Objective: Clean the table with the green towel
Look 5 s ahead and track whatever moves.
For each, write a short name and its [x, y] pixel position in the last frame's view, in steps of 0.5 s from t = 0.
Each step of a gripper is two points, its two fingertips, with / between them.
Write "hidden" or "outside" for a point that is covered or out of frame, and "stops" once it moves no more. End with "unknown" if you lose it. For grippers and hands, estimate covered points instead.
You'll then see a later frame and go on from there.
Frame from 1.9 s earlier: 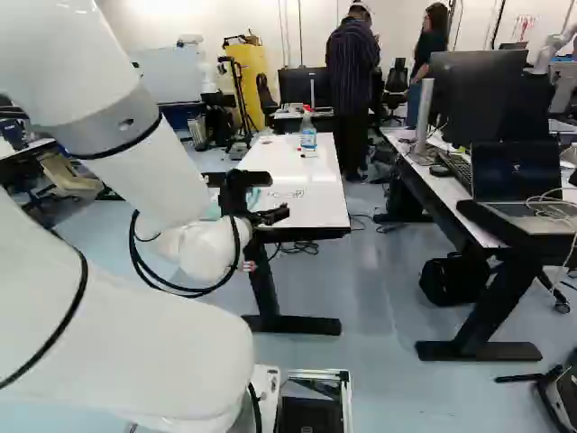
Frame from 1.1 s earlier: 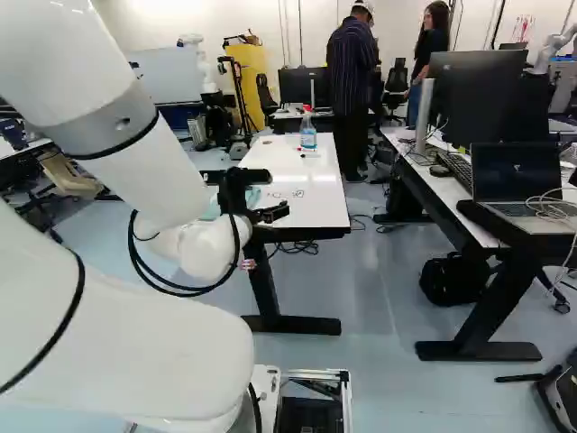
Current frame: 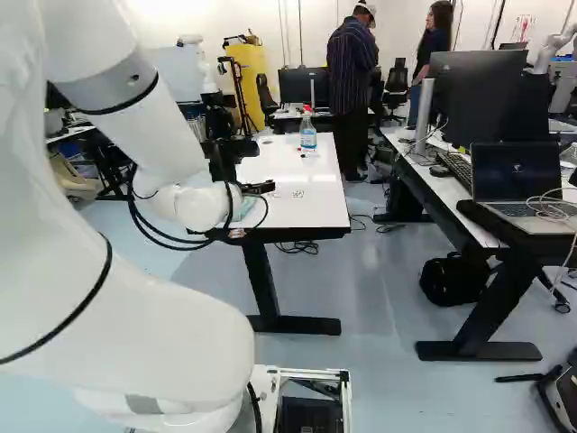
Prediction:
robot's right gripper: [233, 186]/[272, 185] [228, 188]/[265, 188] [224, 189]/[261, 190] [220, 190]/[256, 192] [218, 191]/[252, 193] [215, 187]/[247, 190] [217, 195]/[249, 197] [225, 197]/[243, 198] [233, 198]/[235, 198] [231, 192]/[234, 192] [230, 183]/[232, 184]

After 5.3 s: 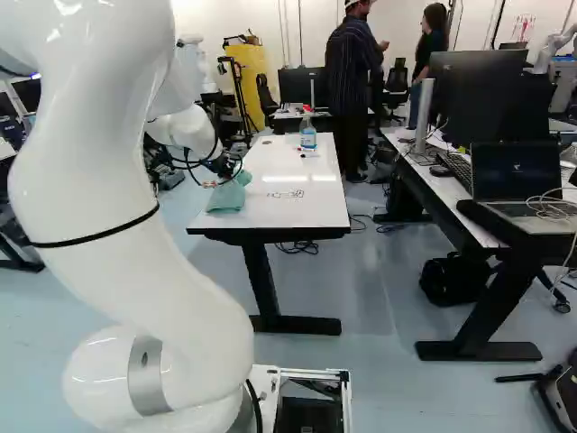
green towel: [229, 193] [239, 191] [250, 189] [255, 189] [257, 191] [257, 194] [257, 196] [256, 198] [256, 198] [261, 199] [271, 199]
robot's right gripper: [231, 178]/[234, 178] [242, 175]/[244, 176] [254, 174]/[256, 175] [259, 171]/[261, 172] [260, 176]/[262, 176] [261, 184]/[263, 184] [261, 186]/[263, 187] [260, 192]/[262, 192] [259, 195]/[261, 196] [267, 196]/[269, 196] [279, 195]/[281, 196]

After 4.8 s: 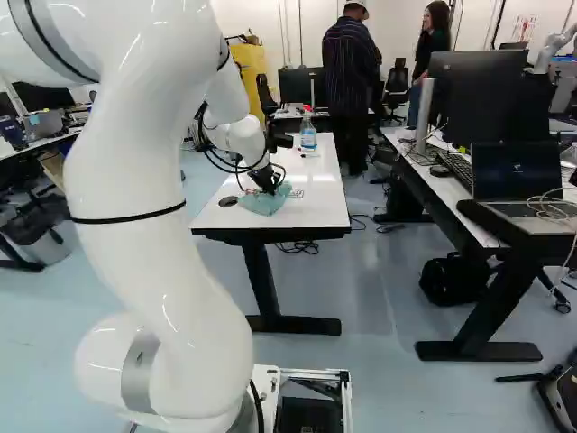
green towel: [266, 199] [278, 199] [290, 199] [295, 195] [291, 192] [284, 189] [275, 188] [266, 189] [261, 193] [263, 196] [271, 198]
robot's right gripper: [274, 196]/[276, 196] [287, 195]/[289, 196] [299, 195]/[301, 196] [305, 191]/[307, 191] [298, 186]/[300, 186] [288, 183]/[290, 183] [278, 182]/[279, 182] [267, 183]/[268, 183] [262, 188]/[264, 188] [270, 192]/[272, 192] [281, 194]/[283, 194]

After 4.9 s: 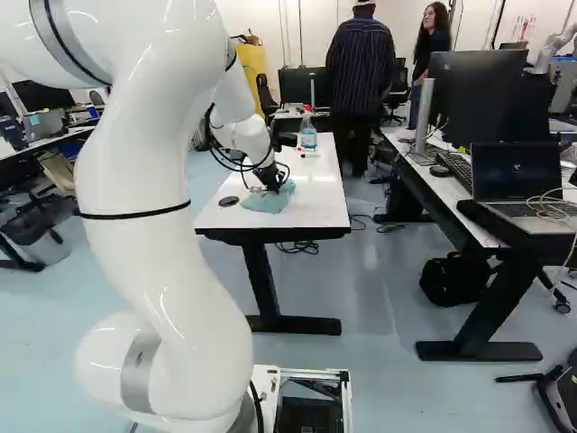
green towel: [269, 198] [280, 199] [291, 198] [289, 194] [282, 192] [273, 191] [266, 193] [260, 196] [255, 199] [256, 199] [259, 202]
robot's right gripper: [279, 194]/[281, 194] [291, 195]/[292, 196] [301, 194]/[302, 194] [298, 188]/[300, 189] [287, 186]/[289, 186] [276, 185]/[278, 185] [264, 186]/[266, 186] [257, 191]/[259, 191] [257, 189]/[259, 190] [260, 186]/[262, 186] [265, 192]/[267, 192]

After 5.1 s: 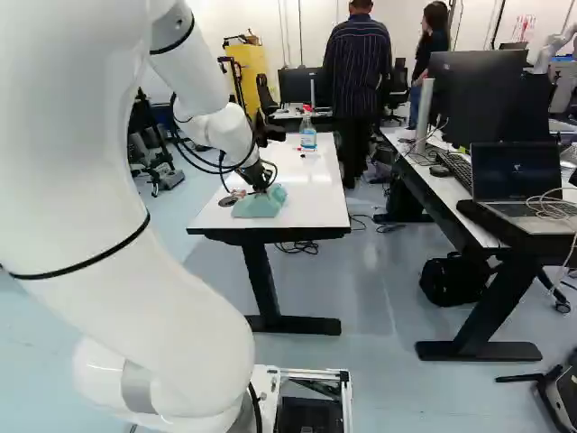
robot's right gripper: [266, 193]/[269, 193] [274, 198]/[276, 199] [275, 195]/[277, 195] [277, 189]/[279, 189] [275, 182]/[277, 183] [274, 180]/[276, 180] [275, 187]/[276, 187] [274, 187]/[276, 188] [274, 189]/[276, 190] stops

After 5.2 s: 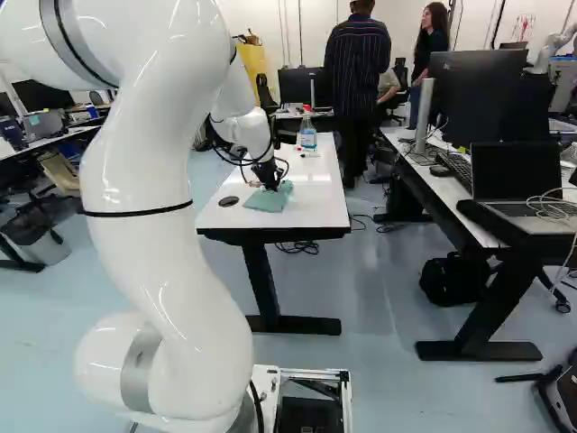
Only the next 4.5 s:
green towel: [269, 198] [279, 194] [279, 190] [274, 188] [267, 189] [263, 192] [261, 196] [263, 202] [265, 204] [266, 207]
robot's right gripper: [276, 192]/[278, 193] [288, 188]/[290, 189] [286, 183]/[288, 184] [277, 180]/[279, 181] [266, 182]/[268, 182] [260, 187]/[262, 187] [259, 193]/[261, 193] [261, 199]/[263, 199] [263, 196]/[266, 196] [265, 196]/[267, 197]

